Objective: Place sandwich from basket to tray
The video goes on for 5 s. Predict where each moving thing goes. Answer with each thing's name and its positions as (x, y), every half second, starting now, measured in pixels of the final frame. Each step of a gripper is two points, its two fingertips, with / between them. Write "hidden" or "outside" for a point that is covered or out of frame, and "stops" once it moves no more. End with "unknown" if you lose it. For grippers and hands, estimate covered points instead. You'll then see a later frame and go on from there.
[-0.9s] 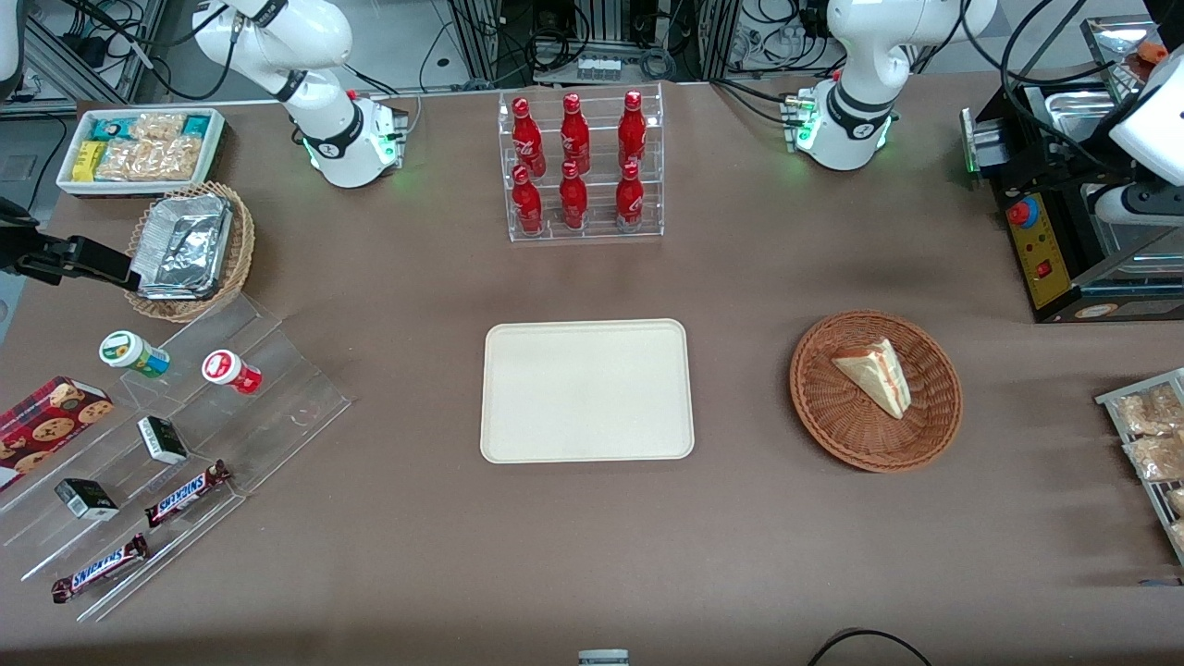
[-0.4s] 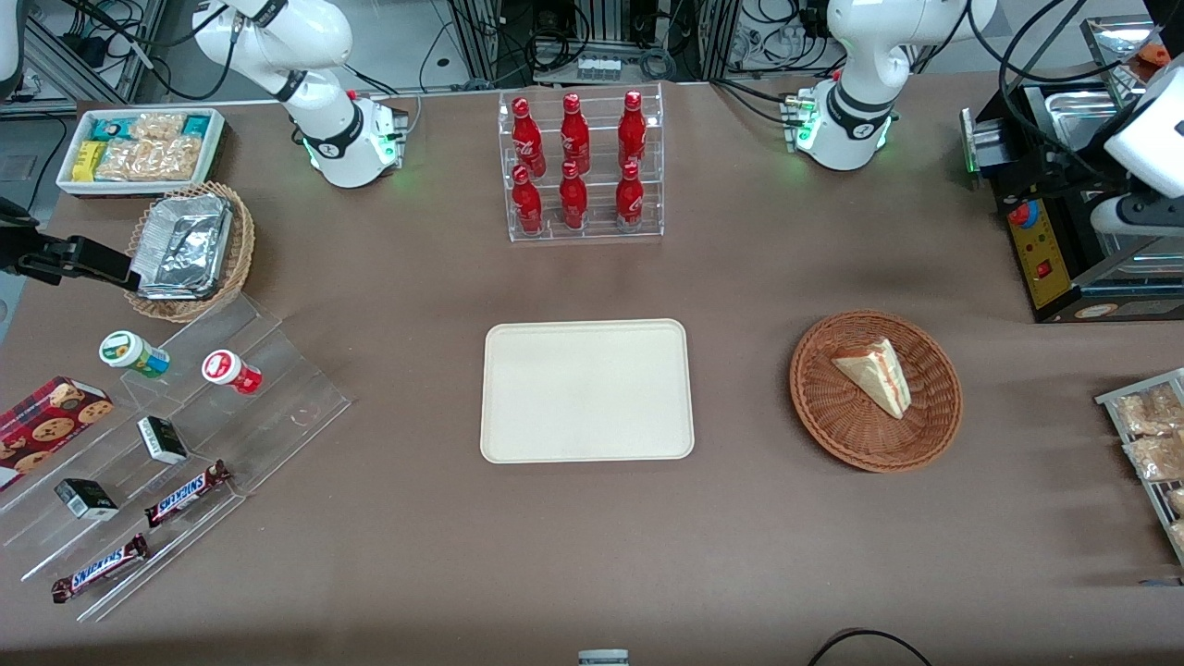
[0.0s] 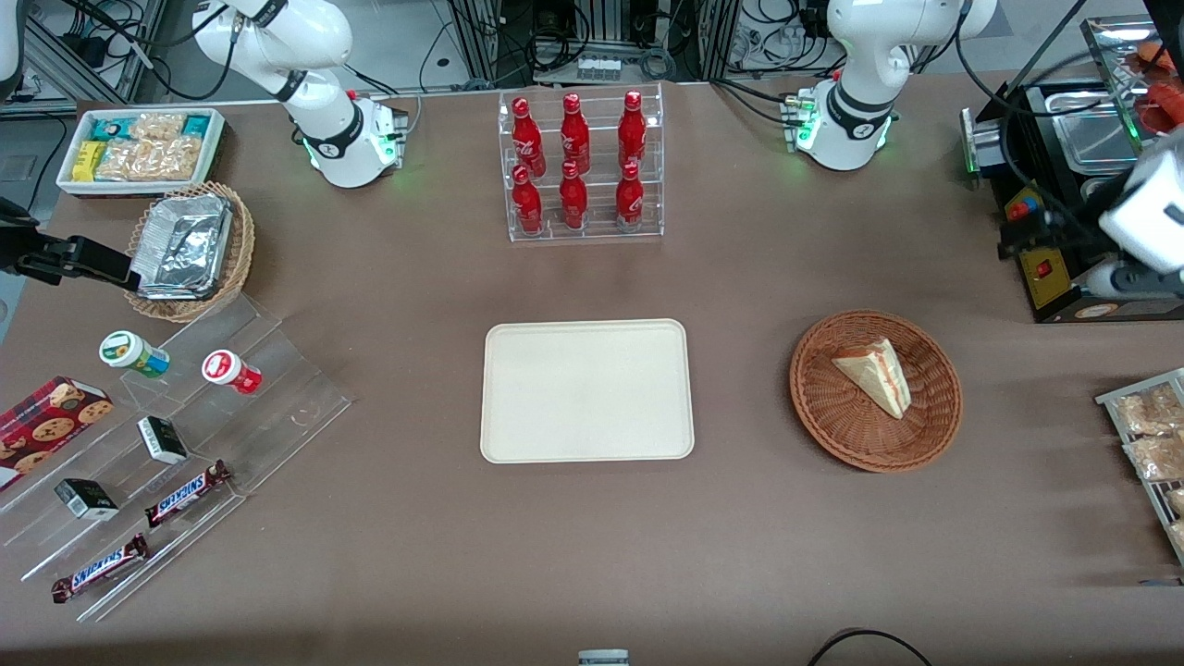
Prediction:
triangular sandwich: (877, 376) (877, 376) (877, 376) (877, 376) (877, 376) (877, 376) (876, 384) (794, 373) (699, 364) (601, 388) (589, 397)
gripper: (1002, 252)/(1078, 252) (964, 329)/(1025, 313) (899, 364)/(943, 336) (873, 383)/(912, 353) (859, 385)/(895, 355) (859, 378)/(886, 356) (871, 377)/(883, 367) (863, 338)/(872, 333) (684, 324)/(694, 323) (595, 360)/(604, 359) (584, 376)/(593, 376)

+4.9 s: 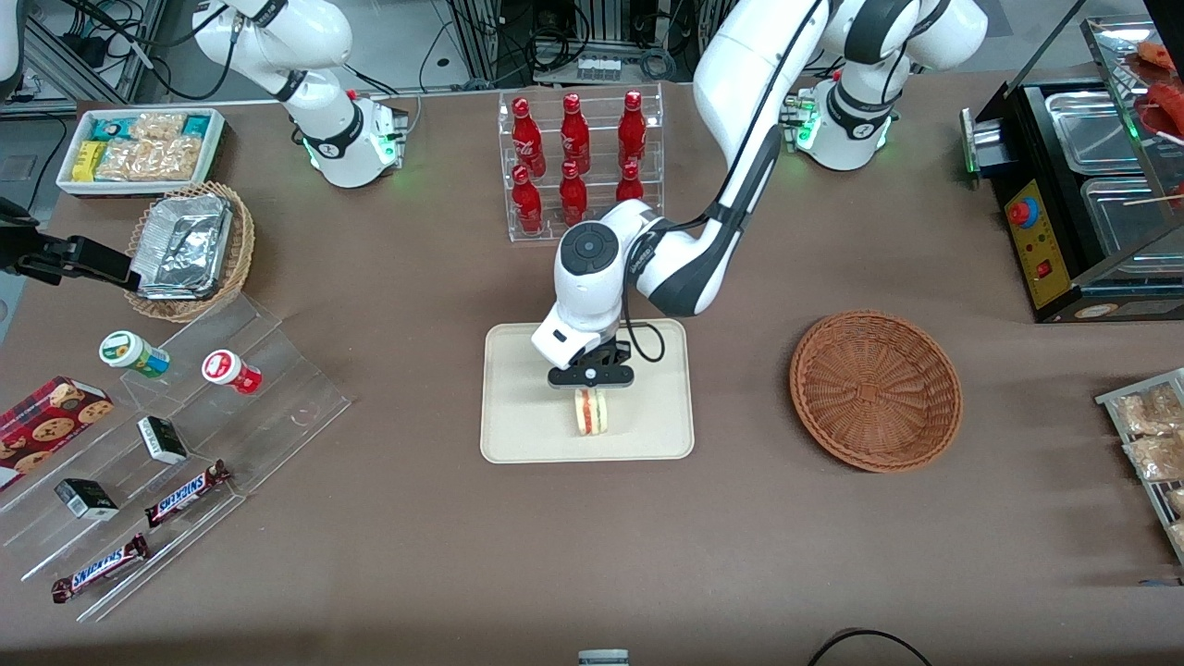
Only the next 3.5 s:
gripper: (585, 375)/(594, 375) (569, 375)/(582, 376) (547, 376)/(592, 376) (589, 347)/(648, 341) (712, 303)/(780, 293) (820, 290)/(895, 281) (968, 244)/(1048, 244) (1022, 212)/(1100, 214)

